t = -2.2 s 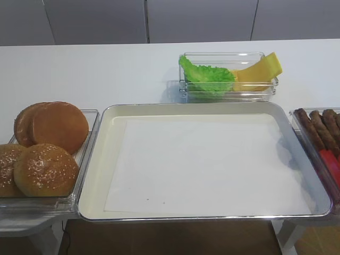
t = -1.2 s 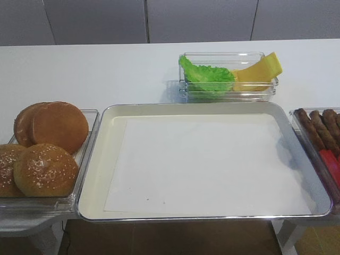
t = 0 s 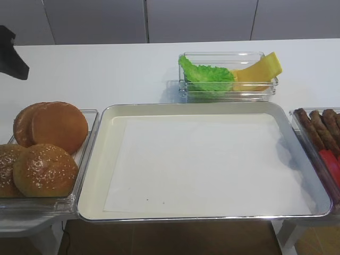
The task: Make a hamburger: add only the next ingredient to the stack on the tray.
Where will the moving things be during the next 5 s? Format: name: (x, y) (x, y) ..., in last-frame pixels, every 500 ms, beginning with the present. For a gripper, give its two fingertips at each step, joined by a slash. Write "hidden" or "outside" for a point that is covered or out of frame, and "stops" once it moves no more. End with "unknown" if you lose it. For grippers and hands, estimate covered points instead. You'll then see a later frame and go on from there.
plain bottom bun half: (39, 125) (39, 125) (39, 125) (39, 125) (39, 125) (40, 124) (48, 101) (63, 58) (101, 35) (162, 78) (199, 104)
black robot gripper: (27, 76)/(8, 73) (25, 92)/(3, 94) (31, 104)/(11, 107) (37, 110)/(19, 114) (36, 111)/(23, 115) (36, 111)/(27, 116) (42, 87)/(35, 91) (52, 43)/(46, 47) (90, 17)/(83, 23) (158, 69)/(151, 74) (207, 109)/(200, 113)

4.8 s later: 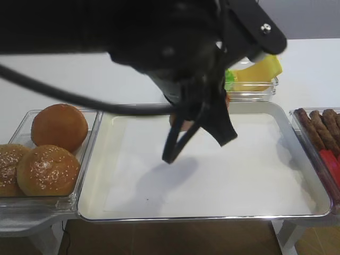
plain bottom bun half: (199, 104) hidden hidden hidden hidden hidden hidden (210, 165) stops
black robot gripper: (199, 101)/(191, 105) (219, 121)/(211, 124) (212, 146)/(205, 150) (211, 151)/(204, 155) (212, 151)/(203, 155) (216, 152)/(202, 157) (230, 158)/(210, 160) (225, 147)/(198, 142) (121, 73)/(95, 63) (19, 24)/(2, 12) outside

